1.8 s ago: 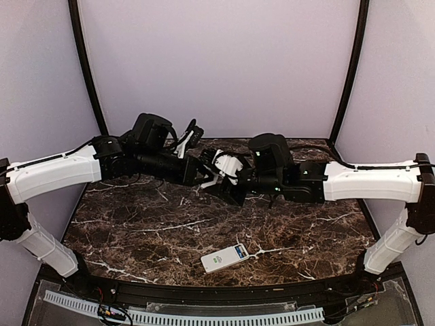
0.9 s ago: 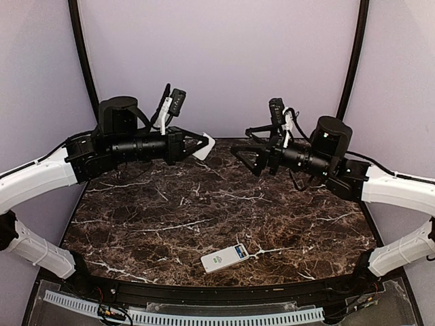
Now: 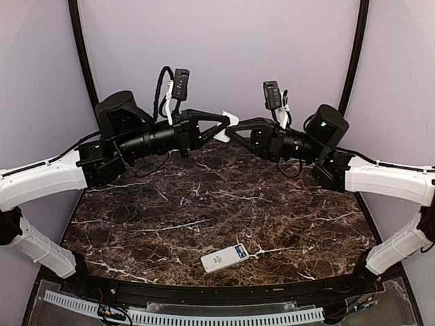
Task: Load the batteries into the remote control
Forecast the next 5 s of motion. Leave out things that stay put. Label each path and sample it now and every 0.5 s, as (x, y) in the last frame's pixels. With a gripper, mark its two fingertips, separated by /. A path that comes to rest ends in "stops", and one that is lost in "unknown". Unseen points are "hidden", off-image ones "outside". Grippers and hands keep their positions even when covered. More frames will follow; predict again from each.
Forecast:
white battery cover: (226, 126) (226, 126) (241, 161) (244, 222) (246, 243) (246, 246) (247, 248) (246, 249) (249, 251) (246, 256) (247, 258)
robot's left gripper: (227, 119)/(227, 119) (225, 114)/(229, 120) (192, 141)/(207, 159) (206, 224)/(216, 247) (211, 239)/(219, 266) (212, 246)/(219, 273) (216, 249)/(221, 272) (218, 251)/(223, 271) (219, 251)/(223, 271) (222, 252)/(226, 270) (223, 252)/(226, 269)
robot's right gripper: (226, 132)/(225, 130) (225, 131)/(225, 130) (241, 164)/(241, 164) (246, 233)/(247, 234) (247, 241)/(247, 242) (247, 246)/(247, 246) (247, 247)/(247, 247) (246, 248)/(246, 249) (248, 250)/(251, 251) (248, 247)/(251, 249) (250, 245)/(254, 247)

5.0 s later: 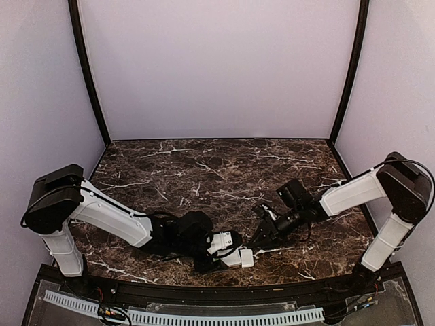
robot's right gripper: (249, 246)/(254, 248) (250, 256)/(254, 258) (251, 260)/(252, 261) (252, 262)/(253, 263) (250, 259)/(251, 260) (249, 258)/(250, 259) (243, 255)/(244, 256) (244, 254)/(245, 255) (242, 247)/(243, 248) (247, 248)/(247, 249) (248, 250)/(248, 250)

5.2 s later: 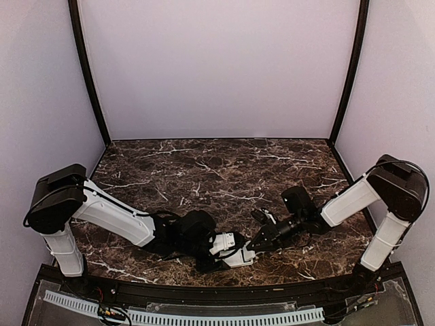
robot's right gripper: (248, 249)/(249, 250) (248, 250)/(249, 251) (249, 252)/(250, 253) (252, 252)/(255, 253) (253, 250)/(255, 251) (254, 250)/(258, 251) (253, 254)/(257, 255) (250, 254)/(254, 255) (247, 256)/(253, 256) (249, 251)/(255, 251) (245, 249)/(245, 249)

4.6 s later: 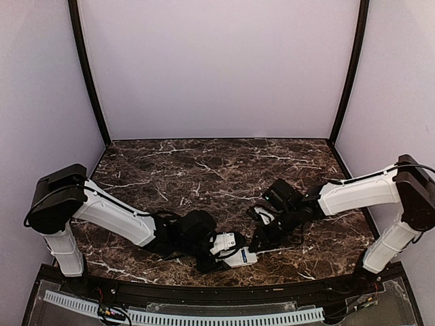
robot's left gripper: (226, 252)/(228, 270) (226, 252)/(228, 270) (226, 252)/(228, 270) (226, 252)/(228, 270) (226, 252)/(228, 270) (225, 251)/(228, 271) (210, 250)/(214, 272) (188, 262)/(190, 263) (194, 263)/(195, 264) (201, 264)/(201, 264) (202, 265)/(202, 266)
robot's right gripper: (250, 251)/(253, 250) (246, 249)/(246, 249) (249, 252)/(250, 252) (246, 253)/(246, 253) (245, 253)/(245, 253) (244, 251)/(244, 251) (255, 242)/(255, 242) (264, 252)/(264, 252) (258, 253)/(258, 253) (261, 255)/(262, 255) (252, 260)/(252, 260)

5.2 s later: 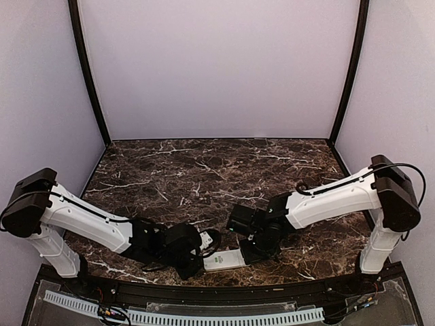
white remote control: (228, 259) (228, 259) (228, 259) (228, 259) (226, 260) (226, 260) (226, 260) (226, 260) (225, 260) (222, 250) (219, 187)
white battery cover: (245, 256) (244, 257) (244, 257) (244, 257) (243, 257) (242, 257) (242, 257) (242, 257) (242, 258) (237, 252) (223, 207)
robot's left gripper: (202, 266)/(202, 266) (200, 266)/(201, 268) (192, 265)/(194, 267) (194, 265)/(196, 267) (201, 266)/(201, 267) (194, 262)/(196, 265) (166, 213)/(185, 225) (152, 196)/(173, 202) (154, 195)/(175, 200) (155, 186)/(174, 191) (173, 167)/(185, 179)
robot's right gripper: (252, 260)/(252, 260) (261, 258)/(261, 257) (253, 247)/(253, 247) (266, 257)/(266, 257) (250, 261)/(250, 261) (257, 258)/(258, 258) (223, 252)/(234, 232) (209, 274)/(207, 249) (211, 271)/(209, 255) (205, 261)/(206, 245) (216, 179)/(218, 167)

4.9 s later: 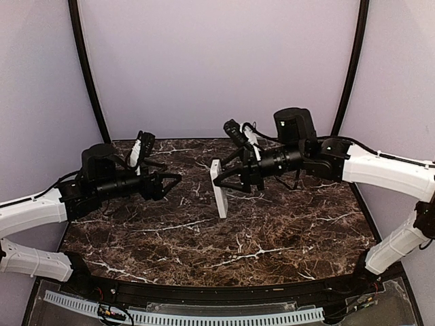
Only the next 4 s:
white remote control: (219, 189) (219, 175) (220, 174) (221, 173) (220, 175) (197, 191) (182, 206) stops
white battery cover: (224, 208) (221, 198) (221, 197) (224, 196) (224, 197) hidden hidden hidden hidden
robot's left gripper: (168, 168)/(181, 178) (200, 165)/(201, 189) (215, 172)/(217, 194) (222, 171)/(223, 187) (223, 171)/(224, 183) (207, 180)/(218, 185) (175, 206)/(190, 207) (169, 209)/(194, 209) (118, 152)/(143, 144)
robot's right gripper: (214, 183)/(217, 170) (219, 166)/(218, 154) (219, 164)/(218, 153) (218, 163)/(217, 152) (217, 164)/(216, 154) (224, 155)/(245, 147) (246, 188)/(272, 181) (251, 187)/(276, 180) (313, 159)/(333, 165)

